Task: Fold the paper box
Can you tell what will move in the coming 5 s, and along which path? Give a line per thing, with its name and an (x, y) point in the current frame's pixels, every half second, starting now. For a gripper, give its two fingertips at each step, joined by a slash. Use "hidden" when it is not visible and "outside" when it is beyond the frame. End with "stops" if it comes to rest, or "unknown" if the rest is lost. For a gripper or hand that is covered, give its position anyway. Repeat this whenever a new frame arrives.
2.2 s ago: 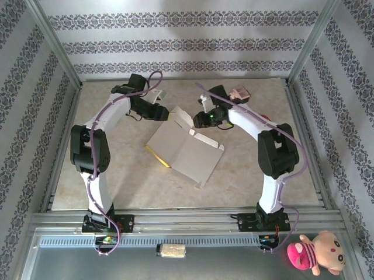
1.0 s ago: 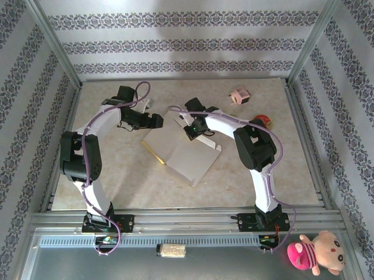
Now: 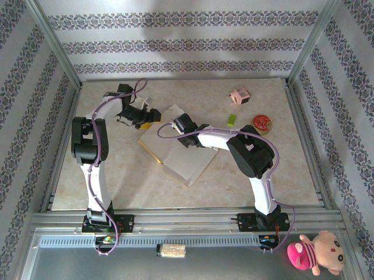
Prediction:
yellow and white paper box: (178, 145) (179, 145) (178, 144) (176, 145) (173, 144) (170, 143) (170, 145) (170, 146) (171, 145) (167, 144) (162, 141)
robot's left gripper: (151, 126)/(161, 122) (158, 128)/(162, 125) (158, 128)/(160, 127) (157, 123)/(159, 123) (160, 122)/(162, 124) (158, 120)/(160, 122) (160, 122)/(162, 125) (161, 122)/(163, 125) (160, 121)/(164, 126) (155, 114)/(167, 124) (151, 127)/(153, 127)
robot's right gripper: (188, 134)/(188, 134) (187, 134)/(188, 134) (184, 136)/(188, 131) (191, 112)/(207, 105) (187, 116)/(196, 111) (184, 124)/(187, 123) (181, 124)/(187, 121) (184, 122)/(186, 121) (185, 122)/(185, 122) (187, 122)/(188, 121) (188, 121)/(188, 121)

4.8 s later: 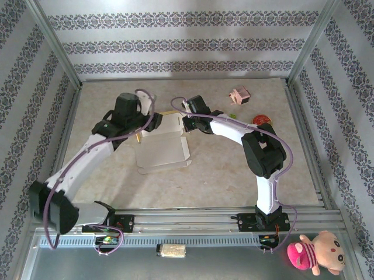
yellow and white paper box: (162, 142) (162, 141) (164, 137) (166, 135) (166, 136) (168, 137) stops
robot's left gripper: (149, 111)/(160, 116) (164, 150)/(165, 150) (174, 150)/(174, 150) (175, 149)/(175, 149) (175, 148)/(175, 148) (168, 145)/(174, 145) (127, 118)/(136, 112) (139, 120)/(144, 113) (140, 123)/(143, 118) stops
robot's right gripper: (188, 121)/(188, 121) (188, 121)/(188, 121) (188, 120)/(188, 119) (187, 120)/(188, 120) (186, 124)/(187, 124) (187, 125)/(188, 125) (187, 125)/(187, 125) (186, 124)/(187, 124) (183, 124)/(184, 124) (178, 137)/(185, 133) (186, 120)/(196, 114)

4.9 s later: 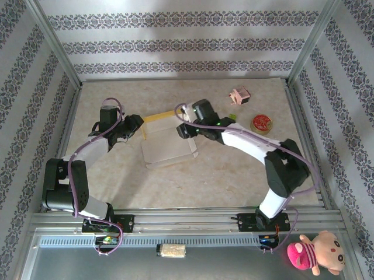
yellow and white paper box: (169, 138) (169, 138) (169, 138) (169, 139) (169, 138) (170, 137) (170, 136) (169, 135) (182, 134) (195, 134) (207, 134)
robot's left gripper: (140, 125)/(143, 121) (140, 124)/(143, 121) (140, 124)/(143, 121) (140, 124)/(143, 121) (140, 125)/(143, 121) (140, 125)/(143, 122) (140, 127)/(143, 123) (139, 127)/(143, 122) (139, 127)/(143, 123) (133, 128)/(142, 119) (111, 116)/(126, 110)
robot's right gripper: (180, 129)/(191, 123) (198, 120)/(205, 111) (194, 120)/(196, 111) (186, 124)/(188, 114) (184, 123)/(187, 114) (179, 118)/(182, 112) (178, 115)/(181, 112) (176, 111)/(177, 111) (177, 116)/(177, 116) (179, 120)/(179, 120) (194, 108)/(194, 108)

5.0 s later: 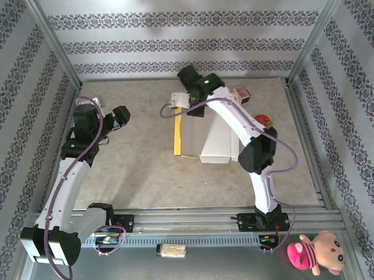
yellow and white paper box: (207, 134) (201, 140) (194, 146) (188, 151) (188, 153) (188, 154) (188, 154) (188, 154) (188, 154) (188, 154) (185, 150)
robot's left gripper: (111, 117)/(126, 110) (114, 124)/(128, 118) (115, 127)/(129, 119) (116, 127)/(129, 120) (117, 127)/(130, 120) (118, 131)/(131, 124) (117, 128)/(133, 126) (137, 116)/(151, 127) (162, 130)/(169, 151) (160, 126)/(167, 146) (153, 123)/(164, 142)
robot's right gripper: (193, 109)/(193, 109) (186, 135)/(186, 134) (180, 141)/(179, 137) (176, 137)/(175, 130) (176, 139)/(176, 138) (167, 151)/(166, 150) (168, 142)/(165, 135) (201, 126)/(222, 121) (208, 151)/(223, 150) (212, 156)/(221, 154) (215, 150)/(215, 150)

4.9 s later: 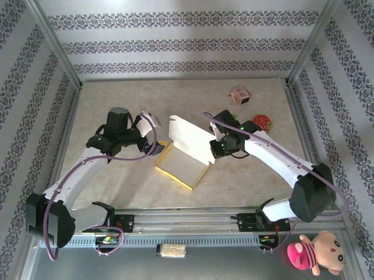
yellow and white paper box: (186, 152) (182, 143) (178, 143) (176, 136) (174, 133) (172, 120) (171, 118) (172, 121) (173, 123) stops
robot's left gripper: (156, 124)/(166, 143) (147, 119)/(160, 136) (138, 122)/(148, 142) (146, 112)/(154, 129) (150, 117)/(150, 117) (151, 101)/(152, 101) (149, 101)/(149, 101) (150, 108)/(151, 108) (151, 110)/(151, 110) stops
robot's right gripper: (215, 152)/(217, 152) (209, 137)/(209, 137) (204, 130)/(204, 129) (201, 122)/(201, 121) (200, 119)/(200, 119) (198, 103)/(198, 103) (192, 106)/(192, 106) (192, 111)/(193, 111) stops

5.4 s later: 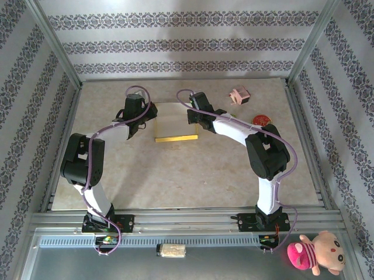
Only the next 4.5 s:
yellow and white paper box: (176, 122) (179, 120) (179, 118) (182, 119) (183, 123) (185, 128) (186, 138) stops
robot's left gripper: (155, 109)/(155, 109) (157, 107)/(157, 107) (157, 103)/(157, 103) (160, 109)/(160, 109) (161, 116)/(162, 115) (163, 125)/(165, 124) (163, 133)/(167, 132) (161, 138)/(167, 137) (155, 123)/(162, 121) (152, 119)/(162, 112)
robot's right gripper: (194, 113)/(195, 113) (196, 109)/(196, 109) (196, 106)/(196, 106) (198, 111)/(198, 111) (199, 117)/(201, 117) (198, 123)/(205, 122) (200, 125)/(211, 124) (203, 126)/(214, 124) (204, 101)/(216, 103) (198, 113)/(209, 116)

